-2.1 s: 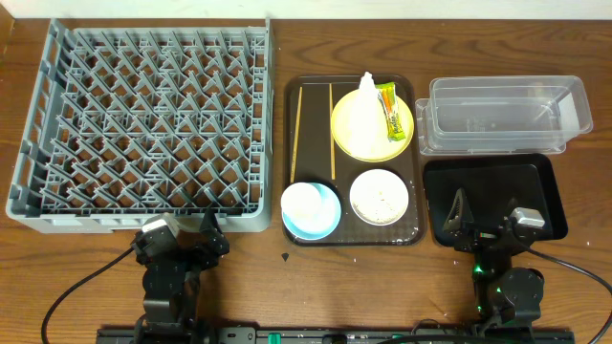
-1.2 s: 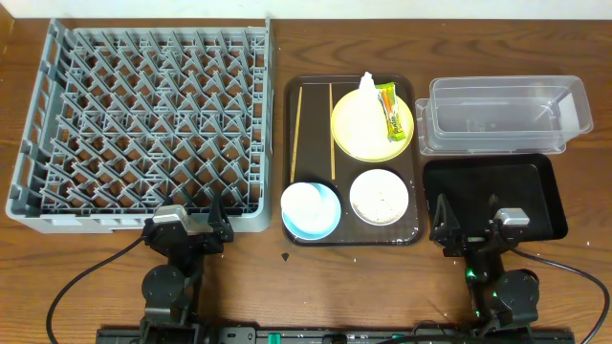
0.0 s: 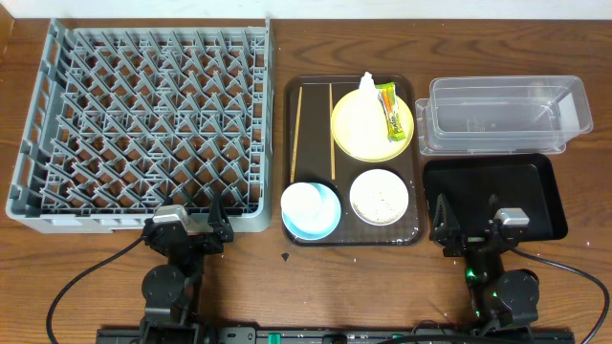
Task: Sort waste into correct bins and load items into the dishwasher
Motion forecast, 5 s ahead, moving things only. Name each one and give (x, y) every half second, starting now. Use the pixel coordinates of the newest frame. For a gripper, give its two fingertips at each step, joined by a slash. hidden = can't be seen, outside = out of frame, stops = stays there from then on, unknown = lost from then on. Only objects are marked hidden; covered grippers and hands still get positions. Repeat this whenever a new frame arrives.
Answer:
white paper napkin: (364, 112) (364, 112) (364, 112) (364, 112) (364, 112) (364, 112) (364, 114) (365, 114) (391, 75) (463, 97) (483, 124)
yellow-green snack wrapper: (391, 112) (391, 112) (391, 112) (391, 112) (391, 112) (391, 112) hidden hidden (393, 124) stops
robot's left gripper: (172, 199)/(217, 194) (172, 199)/(217, 194) (172, 198)/(217, 193) (187, 188)/(233, 193) (174, 152)/(226, 157) (194, 128)/(244, 132) (196, 141)/(245, 144) stops
robot's right gripper: (442, 195)/(490, 196) (442, 195)/(490, 196) (442, 195)/(490, 196) (445, 191)/(492, 191) (445, 162)/(503, 154) (397, 97)/(444, 93) (339, 118)/(363, 111) (356, 125)/(363, 125) (386, 95)/(386, 95) (491, 80)/(491, 80) (483, 79)/(494, 93)

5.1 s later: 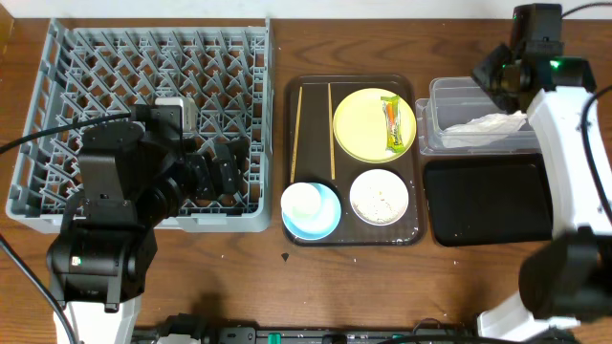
yellow-green snack wrapper: (393, 124) (393, 124) (395, 125) (390, 118) (474, 110) hidden (462, 117) hidden hidden hidden hidden
white cup: (301, 202) (301, 202) (301, 202) (301, 202) (301, 202) (301, 202) (301, 202) (312, 183) (330, 151) (319, 137) (298, 141)
robot's left gripper: (196, 141)/(245, 144) (196, 141)/(245, 144) (196, 141)/(245, 144) (196, 141)/(245, 144) (196, 141)/(245, 144) (196, 141)/(245, 144) (198, 146)/(246, 149) (198, 149)/(246, 151) (202, 131)/(245, 125) (250, 139)/(272, 138) (279, 151)/(290, 158)
robot's right gripper: (482, 69)/(495, 83) (387, 104)/(405, 103) (383, 128)/(395, 127) (390, 111)/(390, 111) (474, 97)/(483, 106) (415, 93)/(441, 99) (320, 183)/(341, 174) (322, 201)/(325, 200) (352, 143)/(352, 143) (336, 119)/(336, 119) (299, 128)/(299, 128)

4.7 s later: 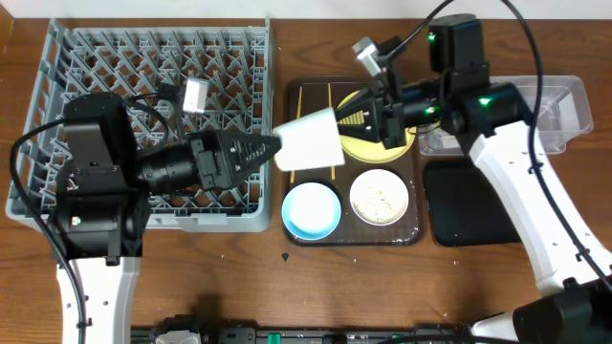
white cup: (309, 140) (291, 141) (287, 141) (282, 142) (283, 143) (272, 148) (202, 160) (155, 179) (147, 191) (151, 193) (154, 195)
robot's left gripper: (262, 140)/(279, 145) (282, 152)/(290, 159) (280, 146)/(290, 154) (279, 143)/(291, 153) (281, 143)/(288, 150) (273, 140)/(286, 145) (177, 173)/(205, 160) (130, 190)/(157, 172) (123, 197)/(156, 175) (127, 181)/(159, 157) (191, 169)/(220, 160)
robot's right gripper: (321, 126)/(321, 126) (298, 125)/(298, 125) (295, 128)/(295, 128) (296, 132)/(296, 132) (296, 135)/(296, 135) (301, 130)/(303, 117) (343, 133)/(363, 130) (337, 139)/(360, 134) (337, 142)/(359, 136) (336, 142)/(359, 136) (345, 145)/(365, 141)

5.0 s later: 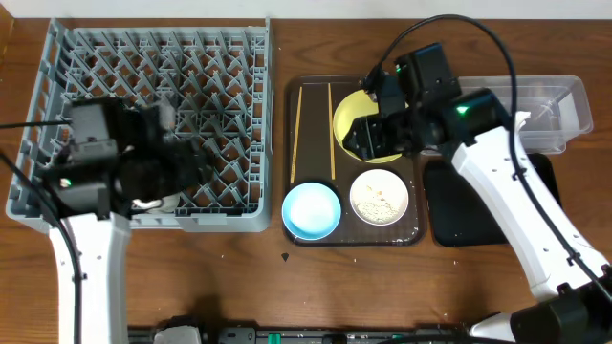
white bowl: (379, 197) (381, 196) (383, 195) (393, 187) (426, 178) (452, 173) (461, 175) (461, 180) (461, 181) (435, 194) (391, 191)
rice and food scraps: (379, 202) (381, 201) (383, 200) (392, 193) (433, 188) (459, 191) (464, 205) stops
robot's left gripper: (191, 169)/(220, 160) (220, 172)/(254, 172) (199, 167)/(244, 170) stops
robot's right gripper: (345, 145)/(365, 141) (348, 173)/(363, 173) (350, 193)/(353, 193) (365, 186)/(365, 186) (397, 157)/(397, 157) (446, 158)/(446, 158) (462, 162)/(462, 162) (460, 171)/(460, 171) (467, 170)/(467, 170) (426, 195)/(426, 195) (368, 192)/(368, 192)

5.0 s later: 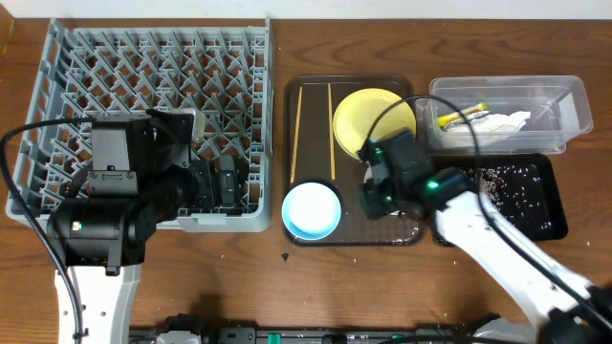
wooden chopstick: (332, 132) (332, 132) (332, 132) (332, 132) (332, 132) (331, 132) (322, 122) (285, 77) (248, 113) (254, 123) (258, 130)
robot's left gripper: (196, 166)/(246, 168) (197, 158)/(247, 161) (236, 133)/(280, 134) (299, 131)/(342, 139) (310, 155)/(332, 159) (325, 161)/(336, 162) (323, 160)/(325, 160) (280, 113)/(282, 112) (243, 140)/(245, 139) (248, 136)/(251, 137) (252, 135)/(268, 135)
robot's right gripper: (368, 192)/(368, 192) (359, 202)/(374, 196) (413, 145)/(435, 147) (429, 155)/(451, 160) stops

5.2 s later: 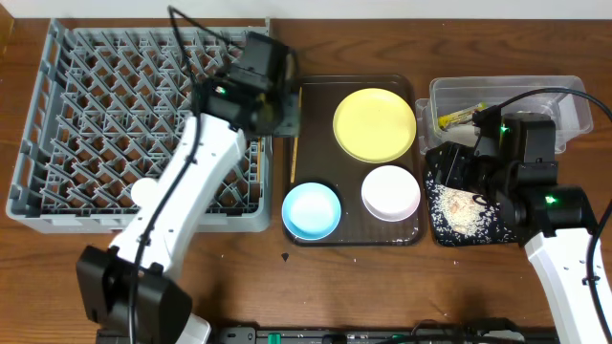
wooden chopstick: (296, 135) (296, 135) (296, 135) (296, 135) (296, 135) (296, 135) (296, 135) (300, 135) (308, 135) (319, 135) (313, 138)
robot's left gripper: (275, 114)/(293, 116) (302, 139)/(317, 143) (299, 128)/(314, 132) (296, 134)/(310, 138) (301, 134)/(316, 138) (318, 148)/(332, 153) (305, 131)/(315, 133) (292, 126)/(302, 127) (311, 136)/(321, 138) (319, 143)/(321, 143) (304, 117)/(306, 117)

